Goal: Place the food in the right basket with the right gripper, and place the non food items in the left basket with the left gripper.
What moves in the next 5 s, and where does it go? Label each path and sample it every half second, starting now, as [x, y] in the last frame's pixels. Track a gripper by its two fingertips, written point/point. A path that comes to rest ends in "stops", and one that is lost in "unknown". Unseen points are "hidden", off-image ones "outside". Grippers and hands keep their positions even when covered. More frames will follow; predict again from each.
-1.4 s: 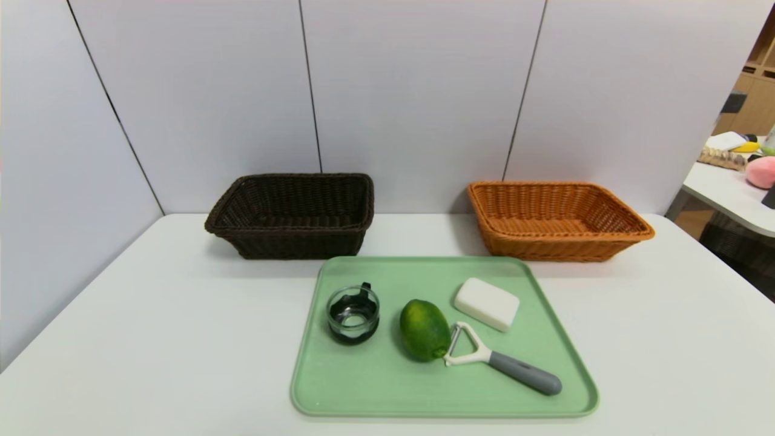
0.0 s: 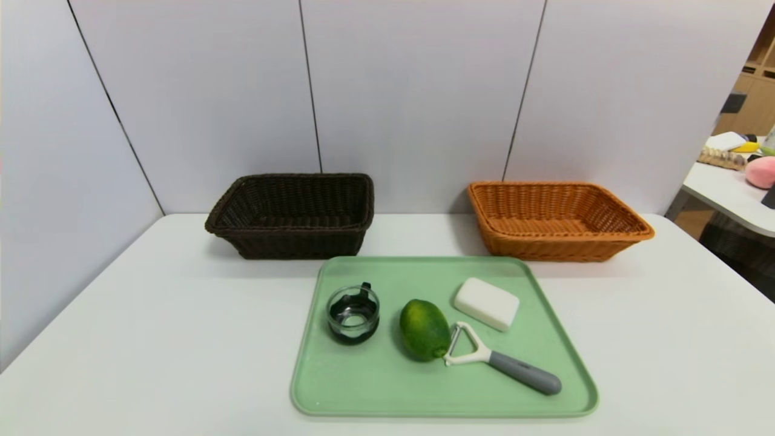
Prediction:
robot's left gripper: outside outside [31, 211]/[114, 225] [77, 223]/[160, 235] [94, 249]/[174, 264] [88, 255]/[168, 272] [81, 265]/[161, 283] [88, 267]/[167, 288] [91, 267]/[169, 288] stops
robot's right gripper: outside outside [521, 153]/[586, 137] [440, 254]/[509, 232] [426, 304]/[496, 282] [409, 333]/[480, 309] [403, 342]/[472, 316] [391, 338]/[457, 315] [398, 340]/[460, 319] [400, 343]/[460, 322] [406, 332]/[443, 321]

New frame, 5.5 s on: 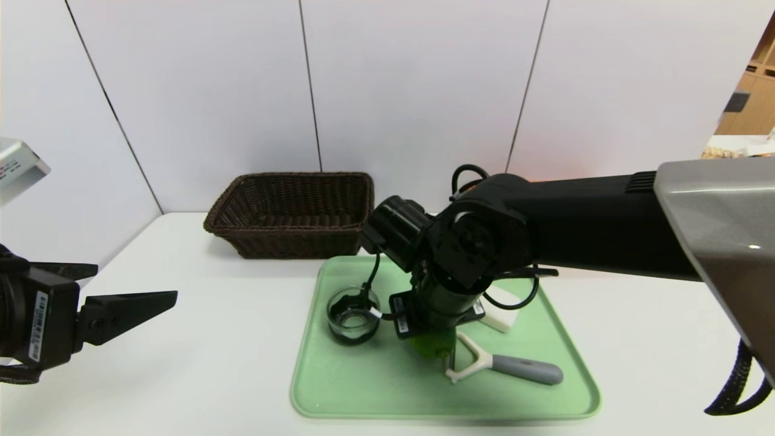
green lime: [431, 327] [445, 268] [521, 189] [560, 171] [562, 189] [559, 202] [555, 215] [546, 222] [533, 225] [527, 224] [527, 223]
robot's left gripper: [94, 268]/[172, 289] [90, 274]/[168, 297] [93, 280]/[170, 303] [95, 281]/[172, 305] [99, 280]/[175, 305] [110, 276]/[185, 299] [115, 276]/[189, 299] [115, 274]/[190, 297] [119, 262]/[194, 284] [123, 265]/[198, 288] [154, 263]/[225, 290]
robot's right gripper: [408, 329]/[445, 318] [417, 269]/[459, 263] [502, 156]/[541, 164] [546, 159]/[581, 170] [545, 183]/[576, 194] [547, 196]/[577, 207] [550, 203]/[580, 214] [542, 200]/[584, 215] [545, 148]/[596, 166] [547, 81]/[613, 106] [561, 94]/[639, 101]

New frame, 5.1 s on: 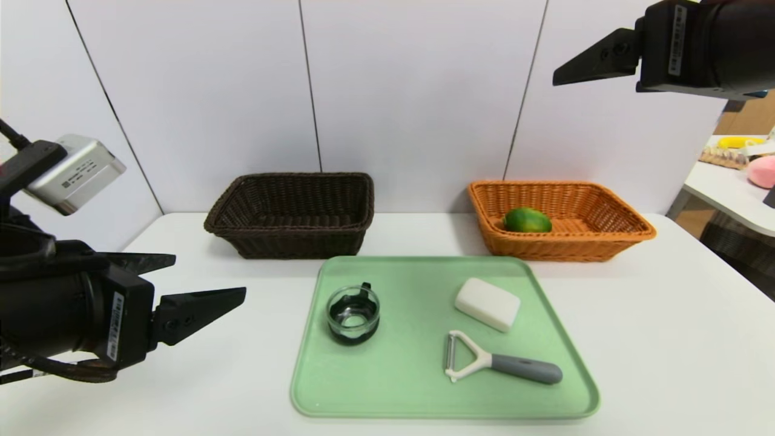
robot's left gripper: [171, 259]/[240, 287] [195, 258]/[263, 286] [234, 260]/[300, 286] [298, 257]/[360, 279] [316, 277]/[372, 305] [312, 275]/[367, 302] [301, 280]/[355, 305] [304, 280]/[359, 306] [309, 280]/[364, 305] [309, 281]/[363, 306] [311, 286]/[364, 311]
robot's right gripper: [562, 82]/[641, 88] [561, 78]/[640, 84] [590, 88]/[669, 93] [643, 106]/[719, 109] [692, 113]/[763, 117] [710, 121]/outside [714, 124]/outside [725, 131]/outside [734, 144]/outside [736, 149]/outside [736, 151]/outside

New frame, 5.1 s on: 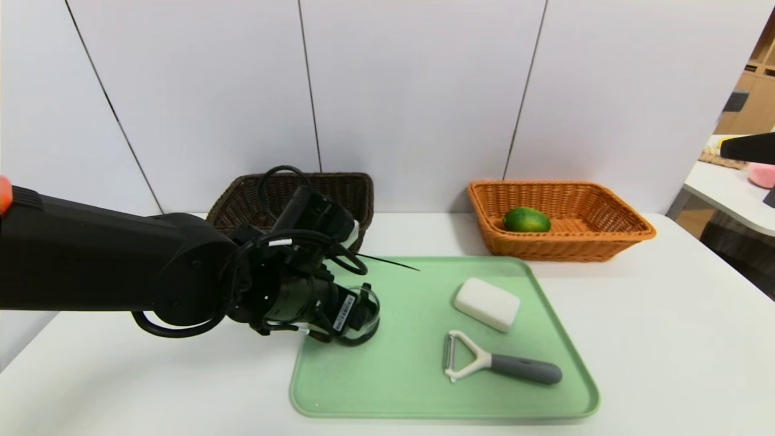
small glass cup: [355, 315] [355, 317] [358, 321] [361, 325] [362, 321] [366, 310] [363, 283] [353, 233] [320, 163] [310, 169] [307, 187]
robot's left gripper: [311, 286]/[364, 311] [312, 288]/[366, 312] [319, 295]/[373, 318] [327, 299]/[364, 314] [343, 304]/[345, 305] [341, 300]/[343, 301] [338, 281]/[341, 282] [325, 218]/[328, 219] [287, 134]/[290, 134] [287, 160]/[290, 161] [286, 181]/[288, 181]
robot's right gripper: [736, 151]/outside [733, 154]/outside [729, 159]/outside [727, 162]/outside [729, 159]/outside [730, 160]/outside [727, 192]/outside [728, 199]/outside [730, 204]/outside [742, 204]/outside [744, 210]/outside

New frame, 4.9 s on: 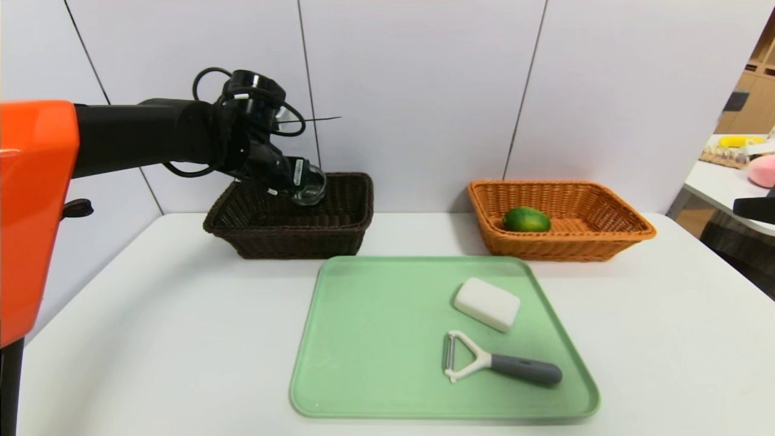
small glass cup: [308, 185] [307, 190] [320, 204] [337, 221] stops
robot's left gripper: [286, 178]/[289, 178] [287, 184]/[289, 184] [280, 188]/[294, 188] [264, 191]/[301, 193] [245, 206]/[299, 212] [189, 224]/[258, 236] [141, 262]/[216, 278] [131, 270]/[209, 286] [131, 270]/[208, 287] [129, 270]/[207, 286] [123, 273]/[201, 289]
robot's right gripper: [745, 209]/outside [743, 211]/outside [743, 211]/outside [749, 204]/outside [683, 251]/[738, 225] [572, 302]/[619, 269] [533, 366]/[574, 316] [514, 385]/[556, 335] [510, 392]/[552, 345] [503, 400]/[547, 354] [497, 391]/[543, 348]

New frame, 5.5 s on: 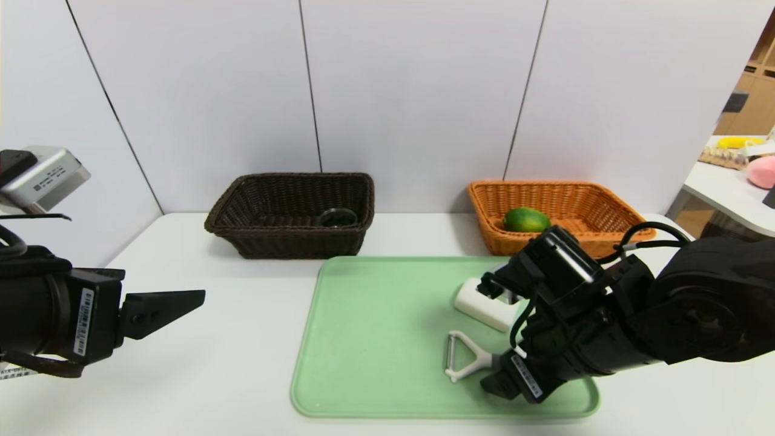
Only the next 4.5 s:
peeler with grey handle: [501, 362] [503, 361] [505, 359] [503, 353] [467, 312] [416, 217] [377, 151] [347, 134] [325, 149] [323, 163]
white soap bar: [487, 303] [492, 298] [497, 292] [500, 277] [500, 277] [500, 277] [500, 277] [500, 277] [500, 277] hidden
robot's left gripper: [121, 273]/[199, 289] [122, 272]/[200, 289] [111, 267]/[190, 282] [104, 265]/[184, 280] [105, 274]/[185, 289] [109, 288]/[188, 305] [110, 293]/[189, 311] [111, 300]/[190, 318] [111, 306]/[190, 325] [113, 313]/[190, 333]
robot's right gripper: [490, 387]/[536, 345] [494, 383]/[532, 349] [511, 369]/[518, 363] [508, 365]/[514, 360] [473, 327]/[480, 322] [421, 232]/[430, 230] [377, 151]/[385, 151] [346, 135]/[354, 135] [323, 158]/[331, 157] [322, 170]/[329, 169]

